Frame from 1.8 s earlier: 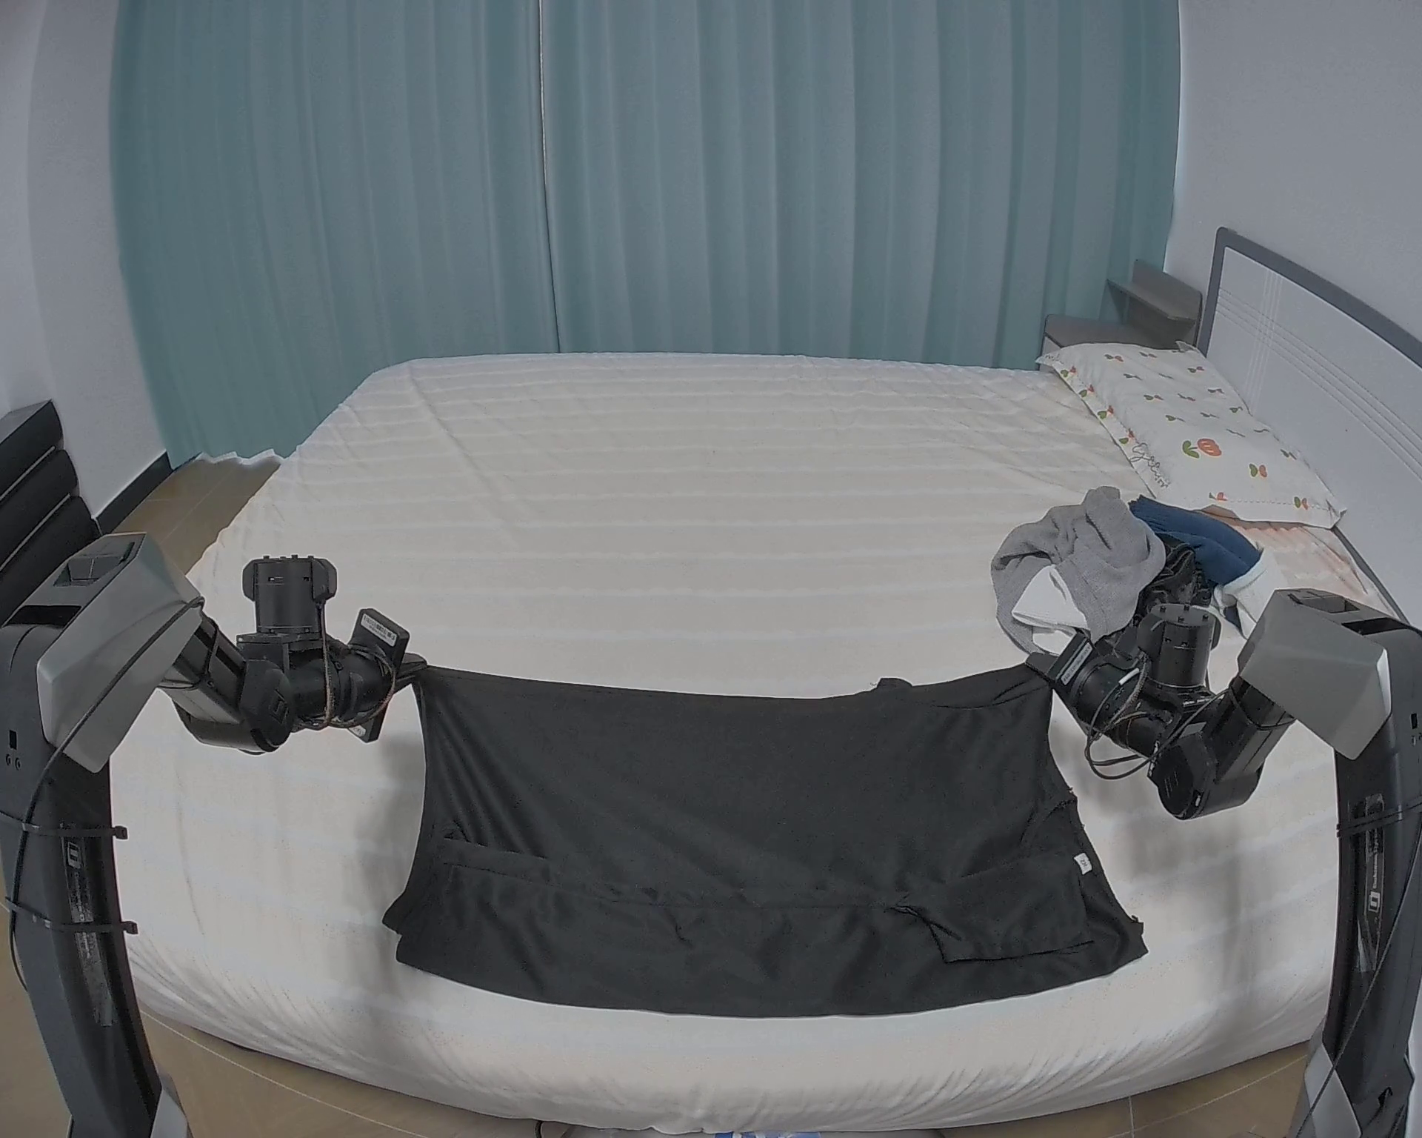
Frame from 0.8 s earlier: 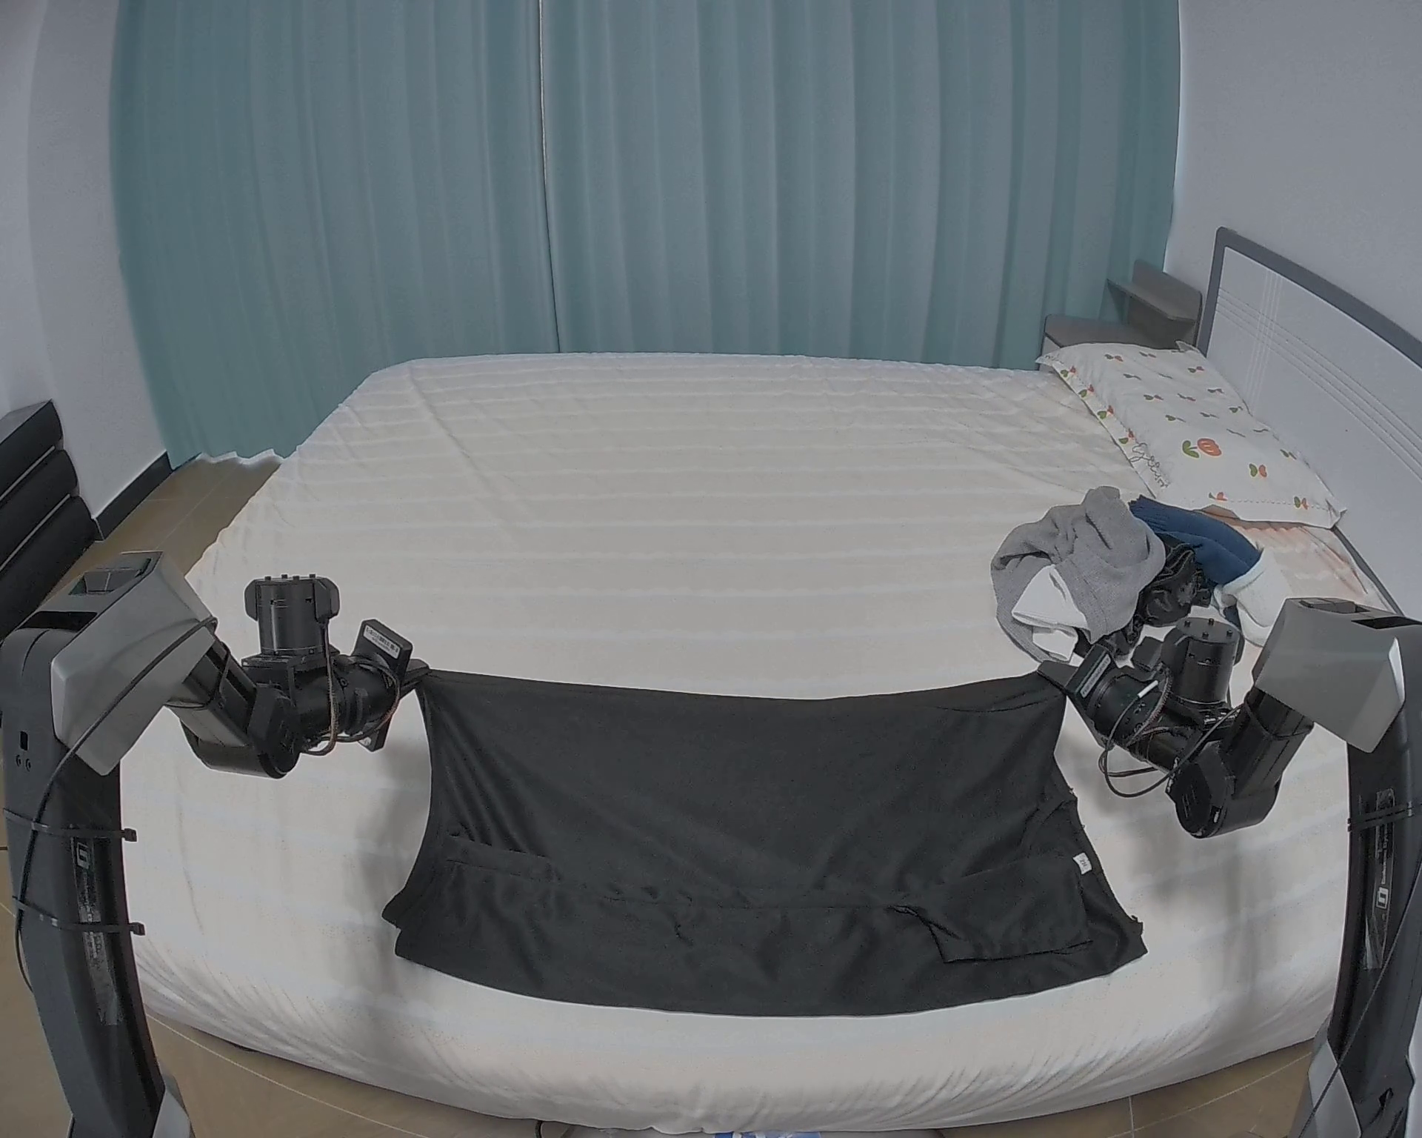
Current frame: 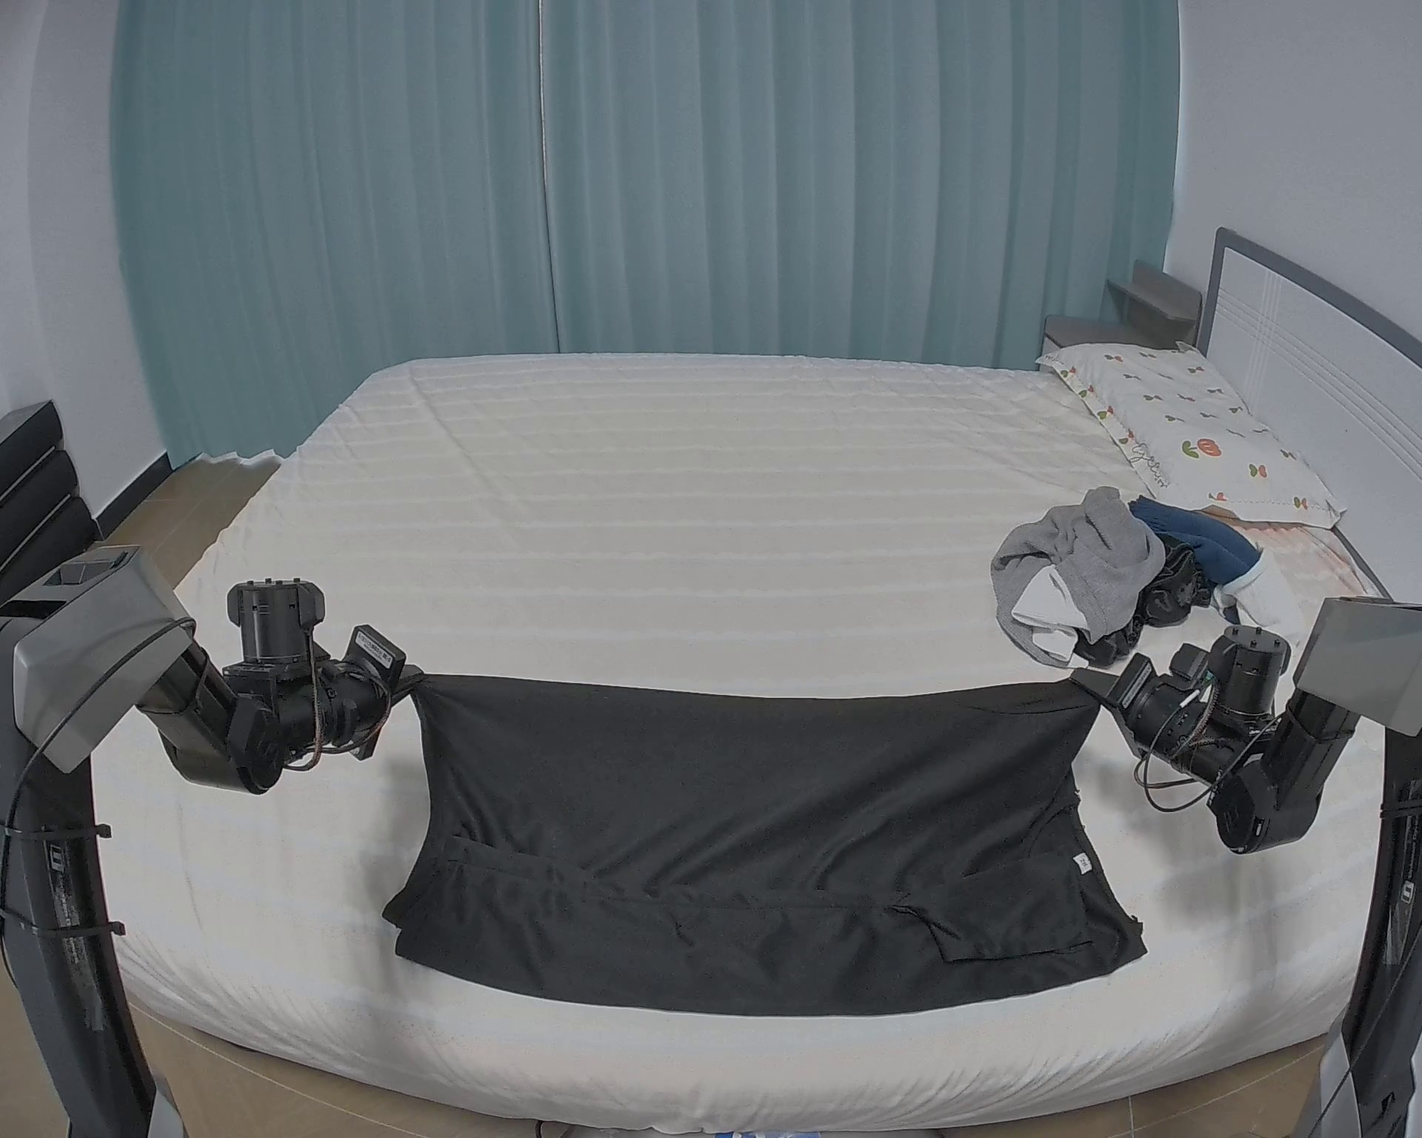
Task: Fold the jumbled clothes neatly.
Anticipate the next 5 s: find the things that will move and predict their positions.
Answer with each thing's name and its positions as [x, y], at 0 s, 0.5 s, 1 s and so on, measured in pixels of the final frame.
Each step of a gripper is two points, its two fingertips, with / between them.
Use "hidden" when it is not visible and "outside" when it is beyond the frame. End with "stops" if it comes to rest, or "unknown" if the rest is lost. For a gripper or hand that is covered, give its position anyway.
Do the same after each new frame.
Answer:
black shirt: [762, 849] [762, 852] [762, 864] [762, 882] [764, 900] stops
robot's left gripper: [416, 678]/[418, 672] [428, 664]/[429, 659] [425, 688]/[428, 683] [418, 743]/[421, 738] [421, 813]/[424, 810] [418, 838]/[421, 835] [402, 864]/[432, 835] [367, 825]/[422, 760] [417, 788]/[468, 720] [426, 810]/[483, 749] [447, 800]/[455, 794]
robot's right gripper: [1083, 665]/[1085, 668] [1064, 650]/[1066, 653] [1068, 678]/[1070, 680] [1081, 760]/[1084, 762] [1084, 834]/[1087, 835] [1091, 828]/[1094, 829] [1084, 850]/[1100, 858] [1085, 773]/[1126, 813] [1069, 761]/[1108, 803] stops

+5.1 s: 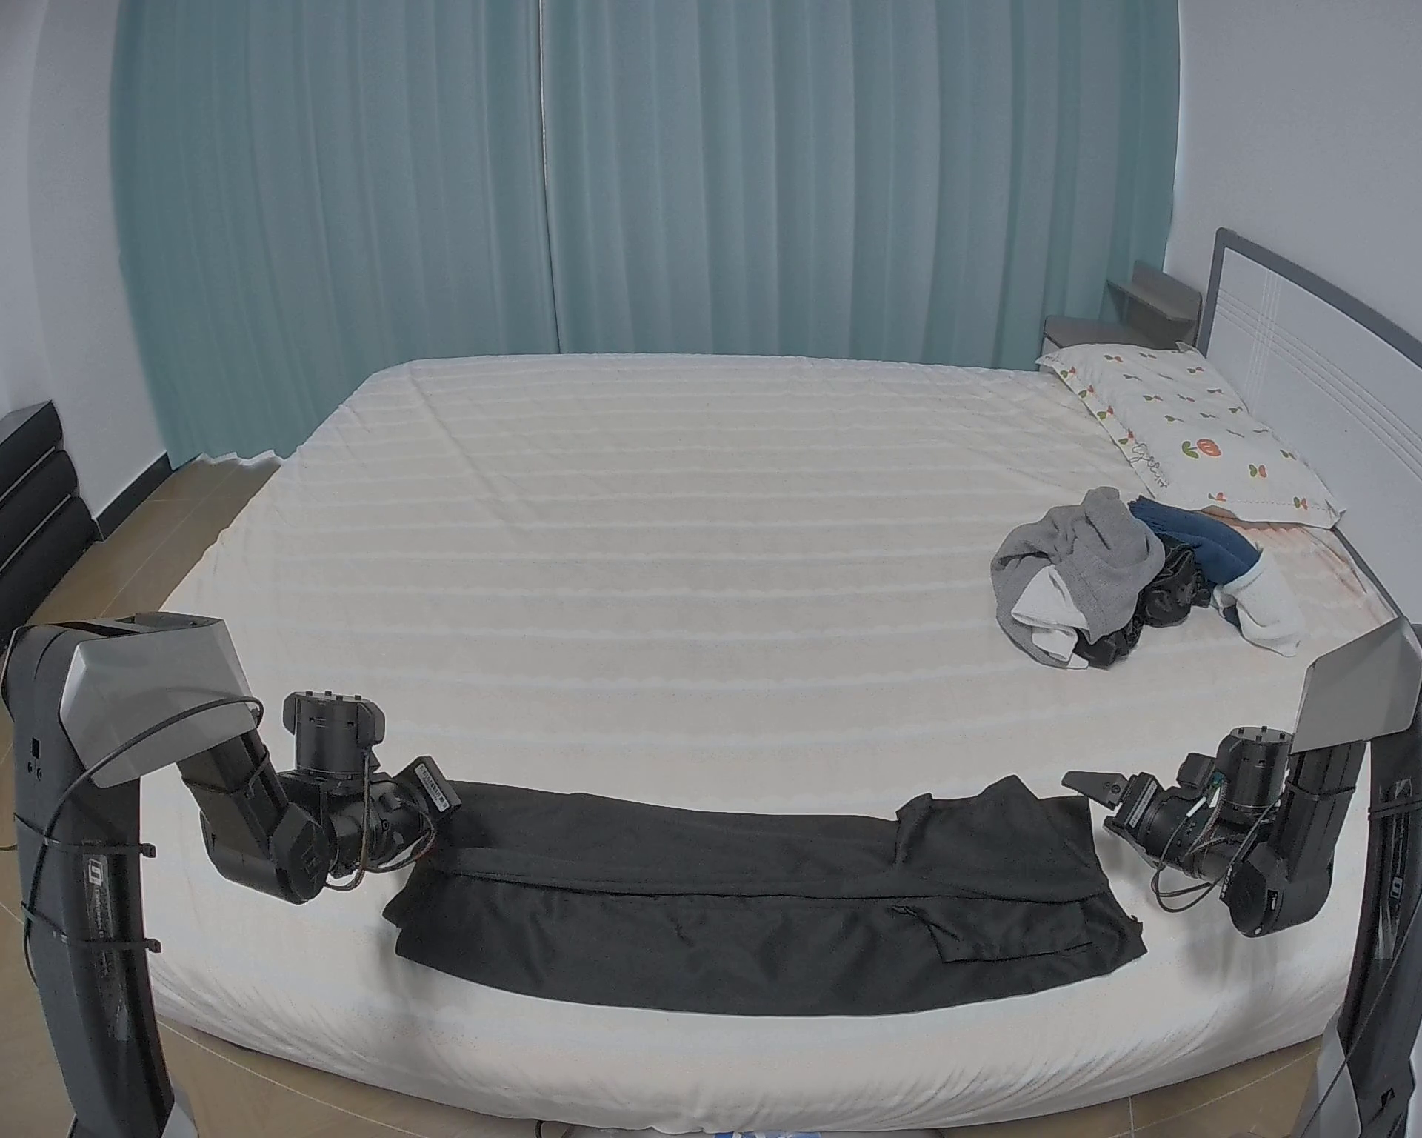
robot's left gripper: [445, 799]/[449, 796] [439, 777]/[443, 774] [439, 779]/[442, 775] [438, 778]/[442, 775] [438, 777]/[440, 774] [435, 764]/[438, 760] [422, 786]/[453, 743] [391, 806]/[431, 731] stops
robot's right gripper: [1072, 769]/[1111, 812] [1079, 759]/[1114, 809] [1056, 761]/[1092, 810] [1055, 757]/[1091, 805] [1064, 781]/[1066, 783] [1083, 757]/[1085, 759] [1066, 745]/[1093, 785] [1072, 726]/[1106, 778] [1015, 766]/[1060, 809] [1035, 810]/[1038, 813] [1062, 818]/[1065, 820]

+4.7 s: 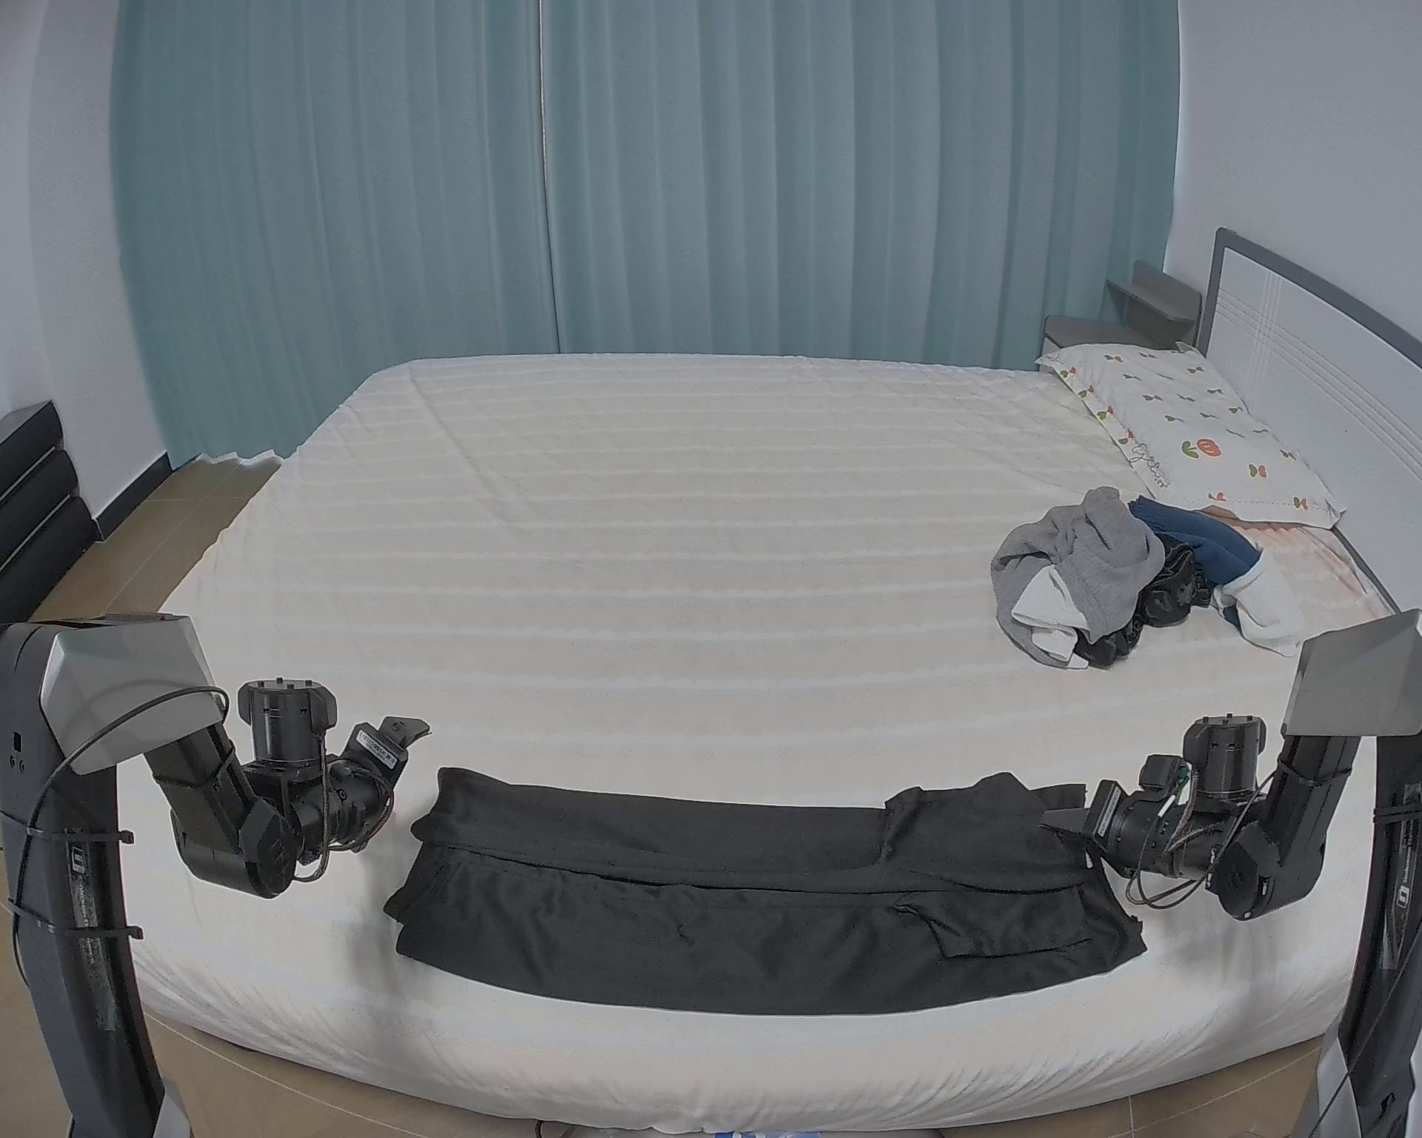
robot's left gripper: [385, 803]/[424, 727] [386, 803]/[424, 727] [385, 802]/[423, 726] [376, 823]/[423, 747] [403, 858]/[463, 791] [418, 841]/[480, 779] [438, 800]/[442, 796] [437, 786]/[440, 782] [437, 767]/[441, 763] [427, 704]/[430, 699] [423, 798]/[427, 795]
robot's right gripper: [1047, 809]/[1049, 811] [1067, 833]/[1069, 835] [1069, 859]/[1076, 862] [1063, 777]/[1118, 818] [1036, 784]/[1089, 847] [1029, 806]/[1086, 867] [1003, 821]/[1063, 886] [993, 824]/[1048, 884] [1024, 807]/[1027, 812] [1049, 711]/[1051, 716] [1043, 808]/[1047, 811]

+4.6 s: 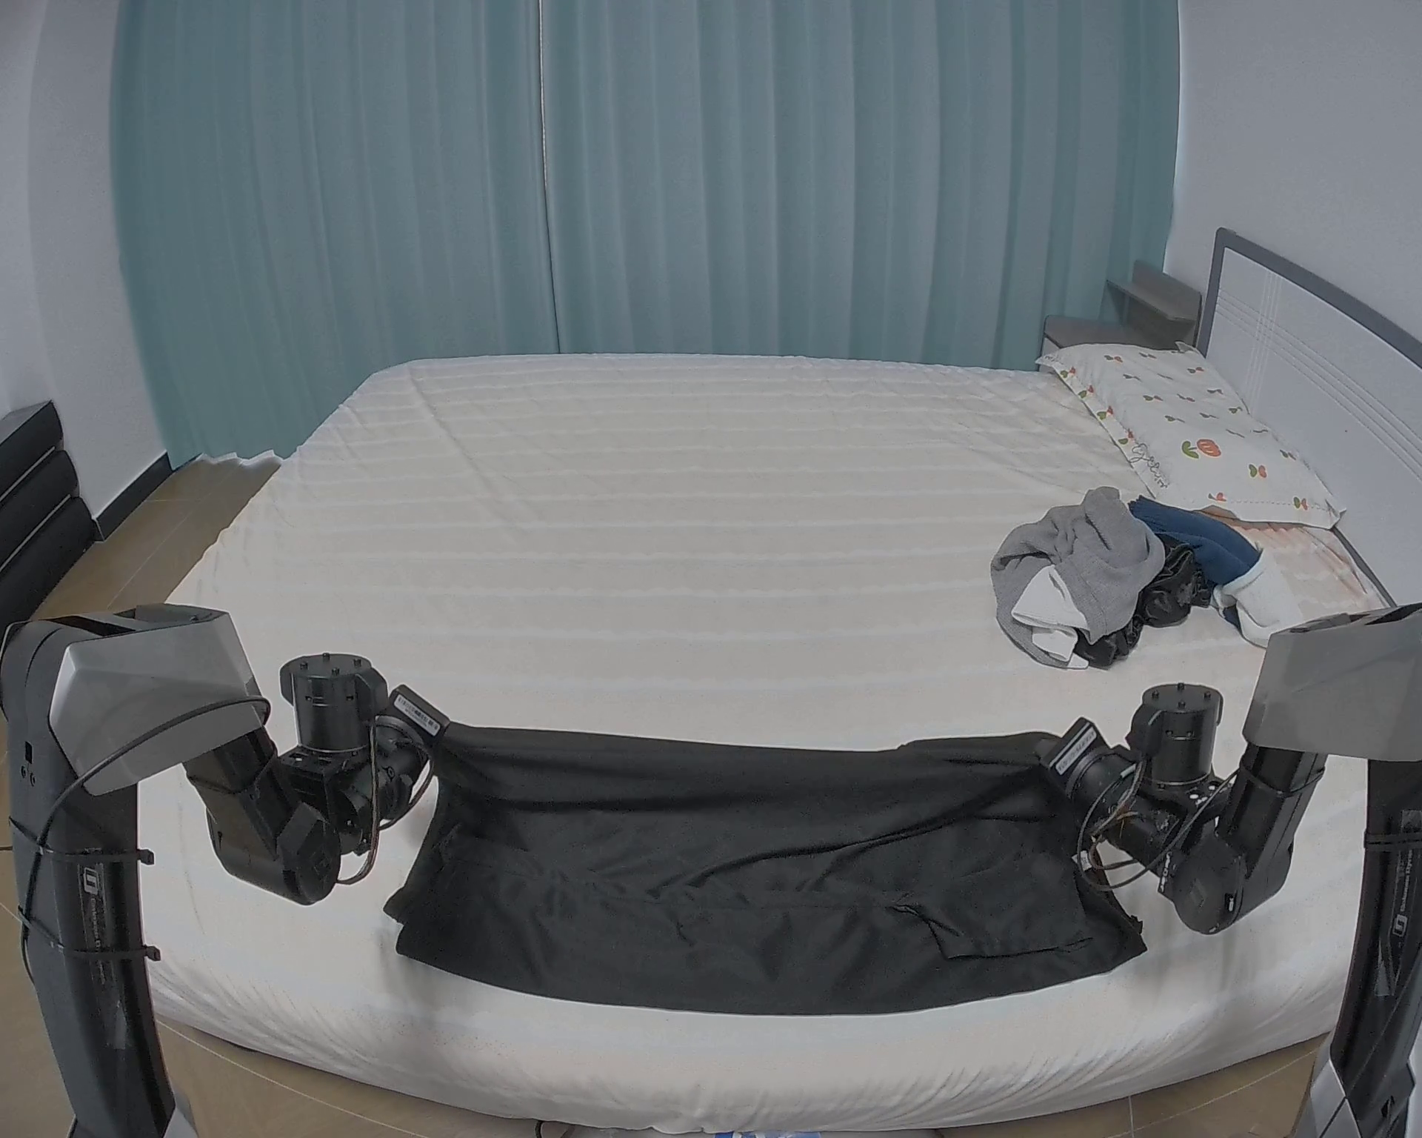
black shirt: [760, 874] [760, 881] [760, 889] [759, 890] [757, 864] [754, 837] stops
robot's left gripper: [426, 720]/[429, 715] [425, 814]/[429, 811] [425, 847]/[430, 844] [390, 853]/[452, 806] [391, 846]/[452, 789] [397, 857]/[458, 802] [402, 852]/[458, 791] [401, 849]/[456, 787] stops
robot's right gripper: [1047, 737]/[1050, 741] [1040, 821]/[1044, 824] [1034, 844]/[1043, 850] [1022, 804]/[1078, 855] [1053, 790]/[1101, 846] [1010, 842]/[1066, 891] [981, 823]/[1029, 881] [982, 833]/[1012, 868] [999, 847]/[1002, 851] [979, 842]/[1021, 890] [1010, 803]/[1061, 863]

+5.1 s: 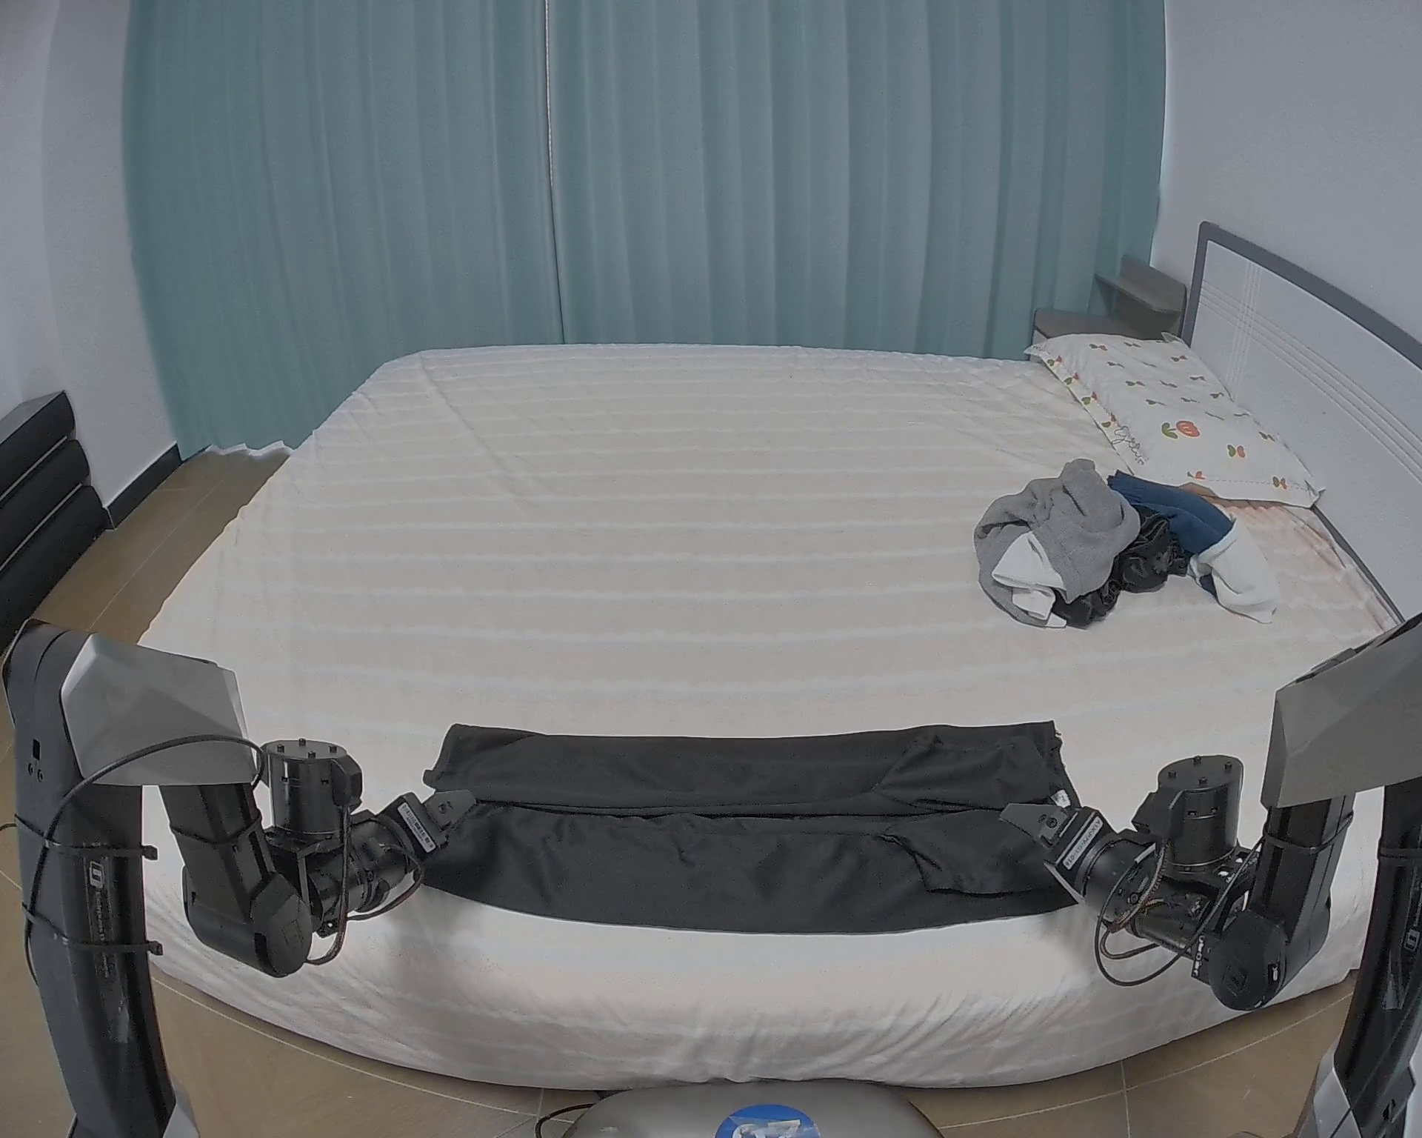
robot's left gripper: [403, 845]/[468, 796] [415, 859]/[445, 841] [401, 873]/[405, 871] [366, 855]/[437, 809] [422, 804]/[481, 752] [441, 829]/[508, 791] [440, 815]/[444, 812] [456, 813]/[469, 804] [444, 828]/[501, 795] [449, 814]/[453, 812] [430, 818]/[434, 815]
robot's right gripper: [1012, 803]/[1063, 862] [1012, 808]/[1063, 867] [1010, 815]/[1062, 873] [1009, 818]/[1061, 876] [1006, 822]/[1059, 879] stops

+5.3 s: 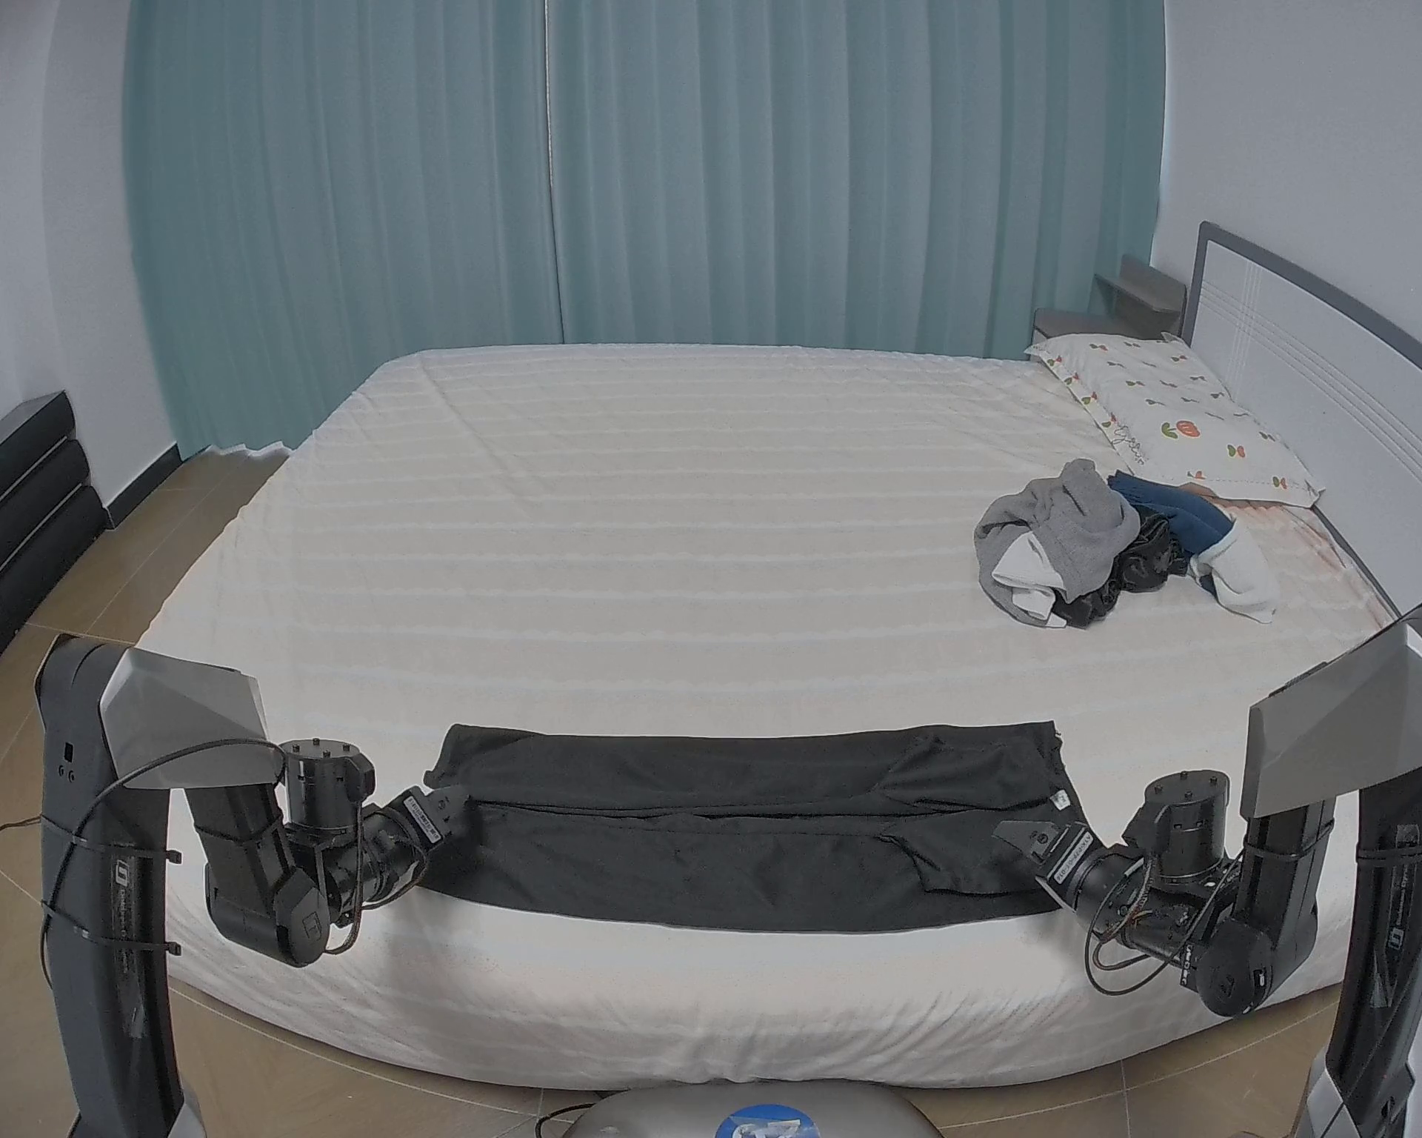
black shirt: [751, 827] [751, 827] [751, 827] [751, 827] [751, 827] [743, 829] [717, 826] [695, 823] [683, 812] [672, 802] [662, 794]
robot's left gripper: [403, 833]/[459, 792] [379, 789]/[433, 729] [415, 775]/[483, 736] [430, 790]/[501, 761] [464, 785]/[469, 783] [434, 759]/[439, 757] [389, 741]/[393, 737] [375, 728]/[379, 724] [395, 719]/[399, 714] [439, 691]/[443, 686] [516, 686]/[522, 681]
robot's right gripper: [1005, 820]/[1057, 878] [1036, 786]/[1080, 849] [1020, 808]/[1064, 869] [1015, 817]/[1059, 877] [1017, 814]/[1061, 875] [1055, 777]/[1093, 843] [1092, 748]/[1124, 816] [1097, 750]/[1128, 818] [1092, 758]/[1123, 825] [1087, 762]/[1119, 829] [1082, 768]/[1114, 835]

